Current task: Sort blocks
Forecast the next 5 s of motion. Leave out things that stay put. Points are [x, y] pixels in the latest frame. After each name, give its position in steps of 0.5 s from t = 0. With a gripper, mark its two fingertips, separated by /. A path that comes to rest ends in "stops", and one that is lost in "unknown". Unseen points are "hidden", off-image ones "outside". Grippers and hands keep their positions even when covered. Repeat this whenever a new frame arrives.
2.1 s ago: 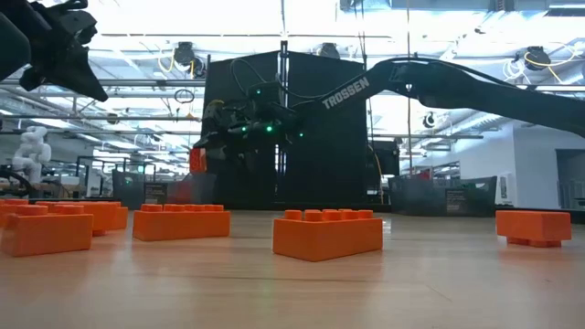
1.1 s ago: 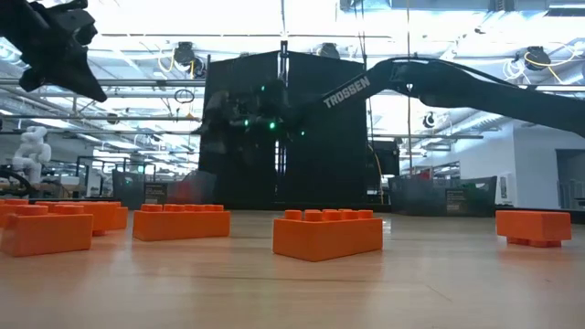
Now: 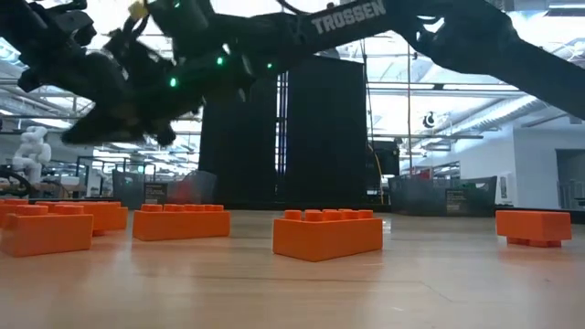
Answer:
orange toy brick: [5, 213] [5, 213] [5, 213] [5, 213] [5, 213] [5, 213] hidden [366, 212] [399, 212] stops
robot's left gripper: [103, 103]/[103, 103] [100, 103]/[100, 103] [64, 127]/[64, 127] [52, 151]/[52, 151] outside outside [99, 219]/[99, 219] [192, 188]/[192, 188] [196, 137]/[196, 137] stops
robot's right gripper: [73, 136]/[77, 137] [49, 134]/[49, 134] [136, 130]/[136, 130] [267, 50]/[267, 50] [309, 13]/[309, 13] [311, 15]/[311, 15] [309, 13]/[309, 13] [330, 30]/[330, 30] [389, 111]/[389, 111] [396, 178]/[395, 179] [396, 213]/[389, 208]

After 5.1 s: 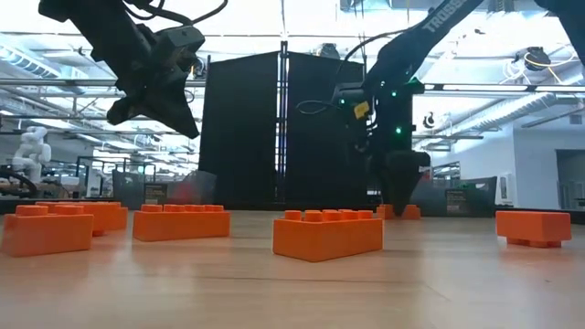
orange toy brick: [399, 212] [404, 212] [288, 138] [214, 120] [196, 146] [193, 164] [188, 183] [182, 191] stops
robot's left gripper: [197, 135]/[197, 135] [197, 135]/[197, 135] [192, 70]/[192, 70] [172, 43]/[172, 43] [167, 52]/[167, 52] [167, 52]/[167, 52] [167, 52]/[167, 52] [164, 58]/[164, 58] [150, 73]/[150, 73] [133, 90]/[133, 90] [115, 91]/[115, 91]
robot's right gripper: [401, 217]/[392, 212] [399, 221]/[396, 218] [278, 136]/[283, 139] [191, 92]/[197, 98] [193, 132]/[199, 138] [196, 151]/[203, 158] [197, 144]/[210, 159] [186, 78]/[186, 96] [177, 130]/[168, 138] [125, 150]/[111, 150] [107, 165]/[93, 156]

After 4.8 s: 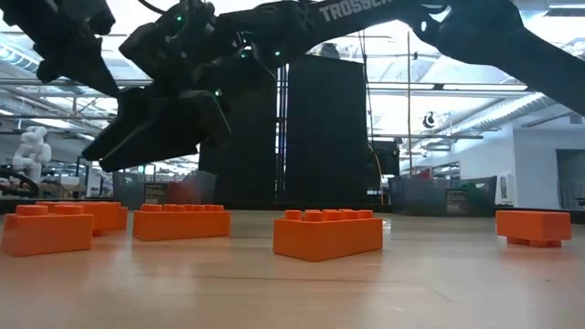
orange toy brick: [95, 217] [95, 217] [89, 217] [49, 209] [38, 209] [90, 182] [142, 154] [187, 132] [198, 121] [205, 159] [193, 185]
robot's right gripper: [109, 166]/[94, 158] [110, 167]/[93, 157] [106, 205]/[87, 191] [105, 228]/[86, 212] [65, 204]/[62, 191] [67, 217]/[68, 213] [131, 168]/[133, 168] [188, 129]/[192, 130] [198, 125]/[203, 128] [204, 142]/[211, 148] [191, 126]/[198, 134]

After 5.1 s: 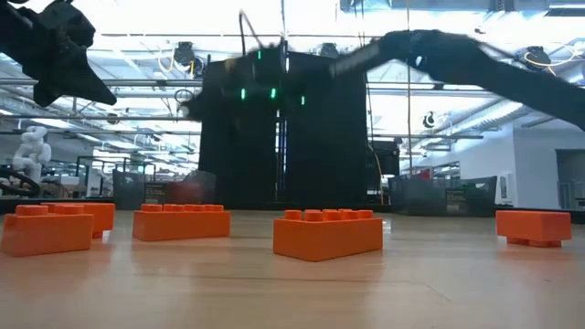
orange toy brick: [76, 220] [76, 220] [76, 220] [76, 220] [76, 220] [76, 220] [76, 220] [76, 220] [76, 220] [76, 220] [122, 228]
orange toy brick: [181, 223] [181, 223] [181, 223] [181, 223] [181, 223] [181, 223] [181, 223] [181, 223] [181, 223] [181, 223] [194, 223]
orange toy brick: hidden hidden hidden hidden hidden hidden hidden [10, 213] [18, 214] [18, 214] [56, 214]
robot's left gripper: [116, 103]/[116, 103] [115, 104]/[115, 104] [107, 109]/[107, 109] [98, 113]/[98, 113] [55, 163]/[55, 163] outside outside [138, 215]/[138, 215] [102, 196]/[102, 196] outside [88, 229]/[88, 229]
robot's right gripper: [180, 105]/[186, 113] [79, 100]/[84, 109] outside/[3, 117] outside/[21, 134] [181, 114]/[181, 118] [277, 117]/[277, 117] [287, 110]/[287, 110] [303, 96]/[303, 96] [310, 65]/[310, 65] [309, 64]/[309, 64] [333, 61]/[333, 61]

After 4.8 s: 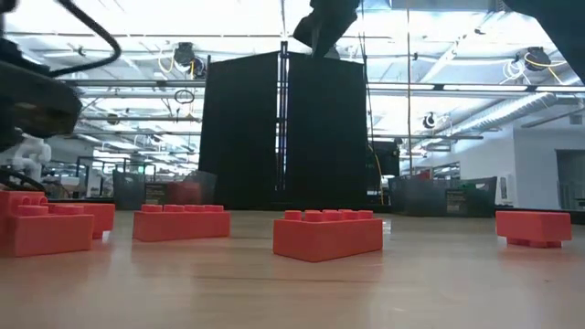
orange toy brick: [76, 220] [192, 239] [309, 257] [425, 276] stops
orange toy brick: [48, 231] [41, 232] [35, 234] [29, 235] stops
orange toy brick: [181, 223] [213, 223] [244, 222] [276, 222] stops
orange toy brick: [18, 214] [113, 214] [208, 214] [303, 215] [303, 215] [303, 215] [290, 202] [229, 135] [183, 92] [195, 136] [207, 154]
robot's left gripper: outside [232, 189]/[232, 189] [234, 45]/[234, 45] outside outside outside outside outside outside stops
robot's right gripper: [317, 62]/[317, 62] [338, 33]/[338, 33] outside [329, 44]/[325, 53] [294, 164]/[280, 168] [307, 216]/[294, 212] [302, 215]/[298, 214] [205, 72]/[210, 76] [182, 93]/[188, 100] [202, 132]/[207, 139] [208, 147]/[214, 154]

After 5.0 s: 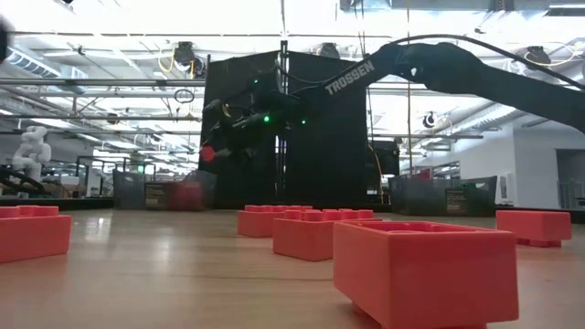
orange toy brick: [276, 222] [276, 222] [276, 222] [276, 222] [276, 222] [276, 222] [276, 222] [276, 222] [276, 222] [275, 220] [196, 121]
orange toy brick: [207, 154] [201, 162] [191, 187] stops
robot's left gripper: outside outside outside outside outside outside outside outside outside [122, 35]/[122, 35] [114, 39]/[114, 39]
robot's right gripper: [208, 147]/[214, 154] [203, 157]/[208, 164] [201, 151]/[212, 168] [175, 54]/[176, 72] [294, 100]/[285, 110] [337, 79]/[330, 85] [323, 99]/[311, 106] [289, 153]/[260, 160] [289, 219]/[261, 219] [278, 237]/[271, 233] [186, 122]/[190, 126]

